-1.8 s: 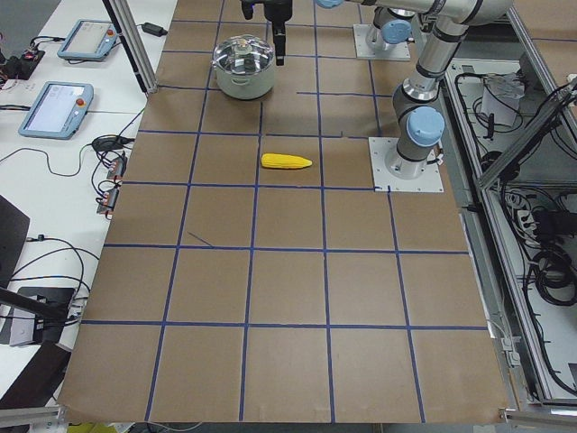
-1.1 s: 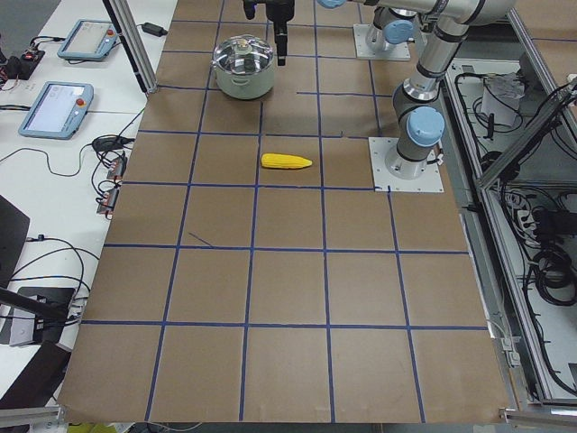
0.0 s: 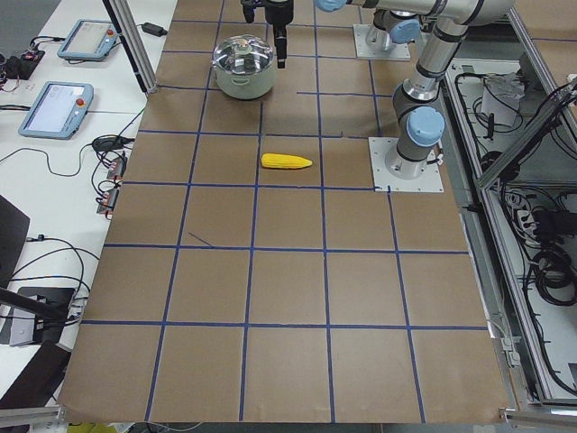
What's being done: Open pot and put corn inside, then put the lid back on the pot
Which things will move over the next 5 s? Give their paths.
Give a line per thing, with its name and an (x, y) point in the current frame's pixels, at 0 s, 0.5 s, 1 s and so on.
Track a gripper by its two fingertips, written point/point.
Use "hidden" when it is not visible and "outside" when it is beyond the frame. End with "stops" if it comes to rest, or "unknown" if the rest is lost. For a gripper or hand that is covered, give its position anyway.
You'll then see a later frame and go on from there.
robot's left gripper: (281, 68)/(279, 50) (281, 70)/(279, 52) (281, 70)/(279, 52) (281, 70)/(279, 52) (281, 70)/(279, 52) (280, 70)/(279, 52) (280, 70)/(279, 52) (280, 70)/(279, 52) (282, 70)/(280, 52) (287, 89)/(285, 71) (278, 132)/(278, 113)
robot's right gripper: (276, 16)/(273, 3) (265, 19)/(262, 7) (250, 30)/(248, 18) (244, 42)/(241, 30) (241, 46)/(239, 34) (245, 51)/(243, 39) (245, 52)/(243, 41) (244, 50)/(243, 42) (243, 29)/(242, 22) outside outside

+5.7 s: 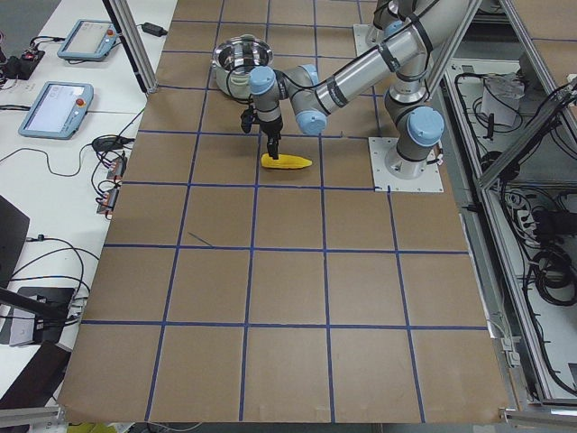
yellow corn cob: (285, 161) (283, 158) (281, 155) (271, 128) (259, 91) (248, 62) (246, 63) stops
robot's left gripper: (278, 162)/(280, 143) (277, 166)/(279, 150) (275, 162)/(276, 154) (263, 135)/(263, 130) (249, 91)/(249, 86) (241, 60)/(240, 56) (235, 52)/(235, 48) (234, 55)/(234, 48) (228, 59)/(227, 43) (232, 60)/(233, 44) (261, 66)/(262, 49)

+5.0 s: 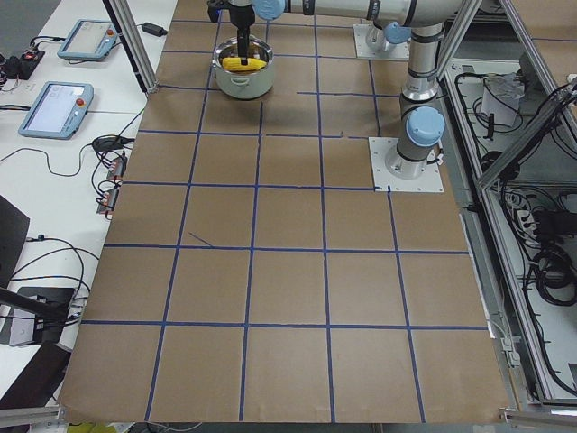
glass pot lid: hidden (255, 24) (247, 31) (239, 39) (230, 47) (231, 50) (232, 52) (234, 53) (237, 53) stops
robot's left gripper: (259, 66)/(260, 49) (281, 67)/(281, 50) (273, 65)/(274, 48) (258, 63)/(261, 45) (265, 70)/(269, 52) stops
robot's right gripper: outside (265, 12)/(264, 5) (247, 30)/(247, 23) (236, 36)/(236, 29) (232, 41)/(232, 34) (233, 45)/(233, 38) (234, 46)/(234, 40) (236, 47)/(236, 40) (239, 48)/(239, 41) stops

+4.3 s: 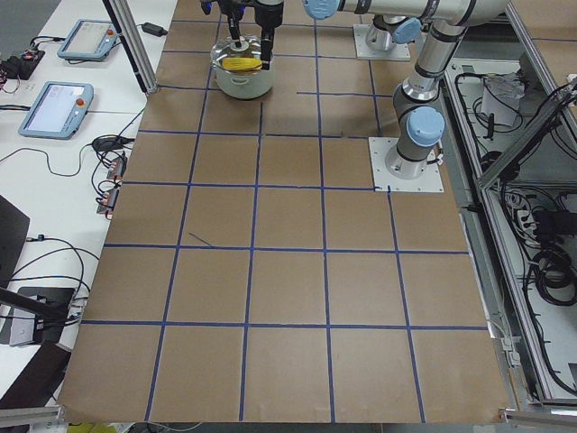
robot's right gripper: (241, 47)/(241, 41) (242, 48)/(242, 41) (241, 48)/(241, 41) (242, 47)/(242, 41) (244, 47)/(244, 40) (243, 46)/(243, 39) (241, 45)/(241, 34) (236, 31)/(238, 19) outside outside outside

